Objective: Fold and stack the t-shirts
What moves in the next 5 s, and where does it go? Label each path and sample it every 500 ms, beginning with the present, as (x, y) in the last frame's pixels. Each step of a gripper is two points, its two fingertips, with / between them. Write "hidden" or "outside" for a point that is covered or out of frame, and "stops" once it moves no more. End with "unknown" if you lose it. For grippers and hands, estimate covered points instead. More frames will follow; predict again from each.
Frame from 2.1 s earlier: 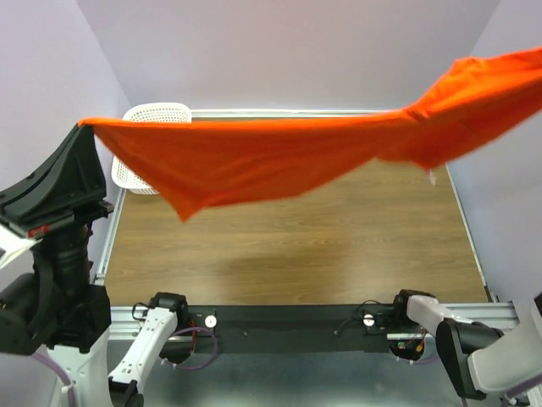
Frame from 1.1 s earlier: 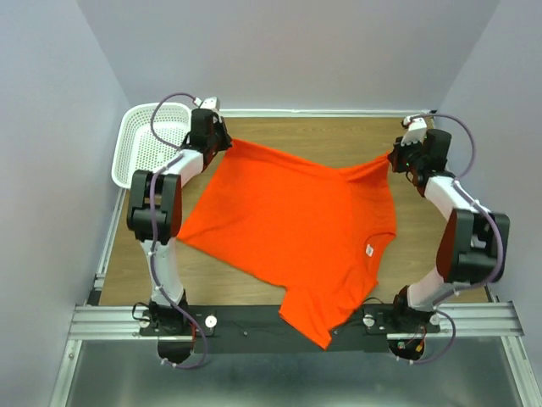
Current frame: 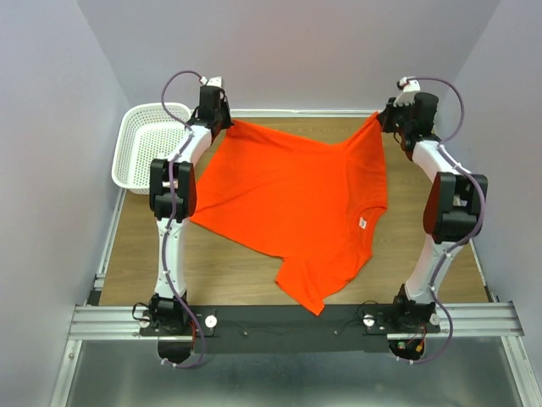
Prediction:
orange t-shirt: (298, 202) (294, 197) (290, 193) (287, 192) (286, 194) (286, 194) (285, 195) stops
robot's left gripper: (227, 120)/(227, 120) (217, 118)/(217, 118) (213, 118)/(213, 118) (211, 121)/(211, 121) (210, 131)/(210, 131) (207, 126)/(207, 126) (201, 131)/(201, 131) (200, 131)/(200, 131) (200, 134)/(200, 134) stops
robot's right gripper: (377, 116)/(377, 116) (351, 104)/(351, 104) (353, 113)/(353, 113) (357, 124)/(357, 124) (359, 130)/(359, 130) (361, 135)/(361, 135) (365, 136)/(365, 136) (366, 141)/(366, 141) (365, 145)/(365, 145) stops

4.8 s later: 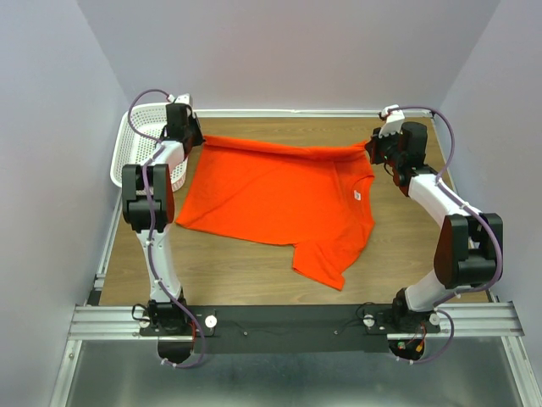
robot's left gripper: (199, 136)/(199, 136) (194, 139)/(202, 138) (188, 120)/(198, 118) (190, 121)/(200, 118) (194, 127)/(204, 125) (192, 144)/(202, 144) (192, 156)/(202, 156) stops
robot's right gripper: (366, 145)/(366, 145) (366, 146)/(366, 146) (364, 152)/(364, 152) (361, 164)/(361, 164) (358, 175)/(358, 175) (353, 179)/(353, 179) (347, 186)/(347, 186) (345, 204)/(354, 192) (330, 182)/(340, 178) (326, 177)/(335, 175) (327, 179)/(331, 178)

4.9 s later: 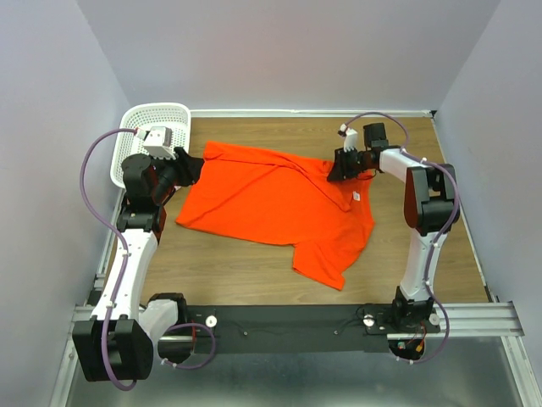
robot's right gripper: (327, 180)/(331, 178) (329, 175)/(335, 173) (326, 176)/(331, 174) (326, 177)/(327, 176) (324, 178)/(324, 178) (299, 203)/(301, 201) (365, 163)/(371, 163) (361, 167)/(366, 168) (359, 164)/(364, 165) (358, 161)/(362, 162) (359, 165)/(359, 165)

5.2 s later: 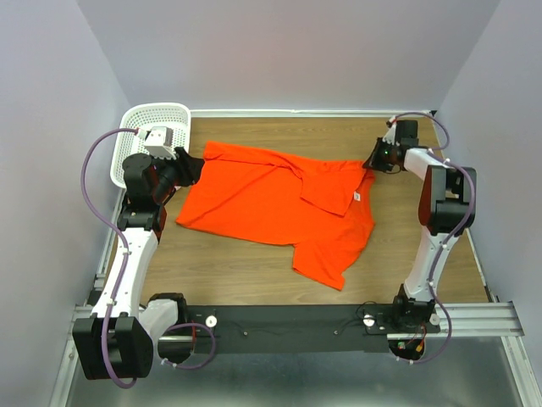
orange t-shirt: (286, 203) (302, 200) (315, 198) stops
robot's left gripper: (192, 159)/(203, 159) (193, 159)/(203, 160) (217, 160)/(226, 160) (232, 156)/(242, 153) (236, 152)/(245, 149) (239, 149)/(244, 147) (238, 147)/(238, 147) (227, 151)/(227, 151) (224, 147)/(228, 146) (230, 135)/(237, 133) (231, 141)/(238, 139)
robot's right gripper: (365, 166)/(365, 166) (389, 167)/(389, 167) (401, 166)/(401, 166) stops

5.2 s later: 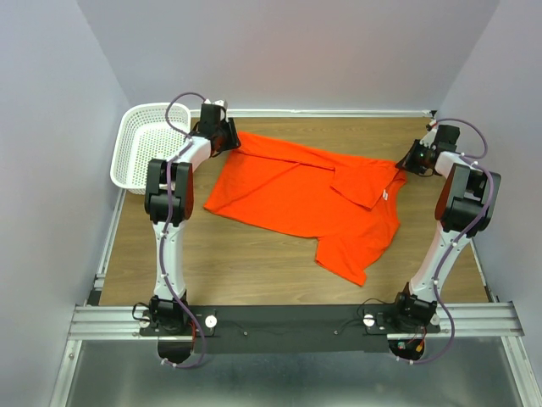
robot's left gripper: (230, 145)/(238, 144) (233, 146)/(237, 145) (236, 146)/(236, 146) (230, 150)/(230, 150) (228, 148)/(228, 148) (223, 136)/(227, 135) (206, 127)/(222, 123) (202, 205)/(214, 199) (202, 210)/(215, 204) stops
robot's right gripper: (397, 166)/(397, 166) (397, 166)/(397, 166) (397, 166)/(397, 166) (397, 166)/(397, 166) (397, 163)/(397, 163) (397, 159)/(402, 162) (371, 208)/(378, 196) (356, 272)/(350, 254) (359, 273)/(358, 270) (365, 278)/(360, 272) (365, 283)/(359, 277)

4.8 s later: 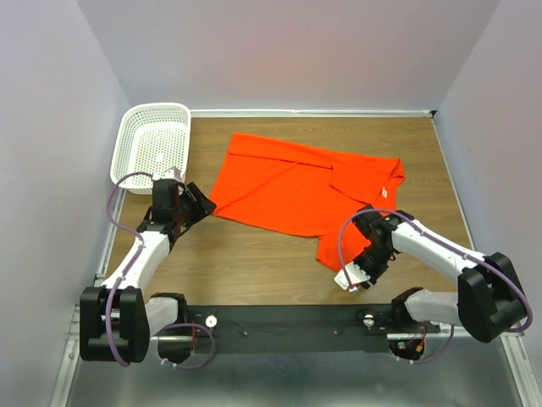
orange t-shirt: (311, 196) (311, 196) (311, 195) (310, 194) (309, 192) (309, 188) (308, 183) stops
robot's left gripper: (203, 212)/(215, 205) (204, 212)/(215, 205) (210, 226)/(220, 219) (206, 211)/(209, 209) (206, 205)/(206, 205) (205, 199)/(205, 199) (205, 189)/(205, 189) (207, 178)/(207, 178) (214, 172)/(214, 172) (217, 172)/(217, 172) (218, 168)/(219, 168)
robot's right gripper: (367, 280)/(360, 274) (360, 280)/(359, 279) (347, 272)/(347, 272) (344, 266)/(344, 266) (350, 240)/(350, 240) (361, 218)/(361, 218) (373, 204)/(373, 204) (384, 191)/(384, 191) (382, 189)/(382, 189) stops

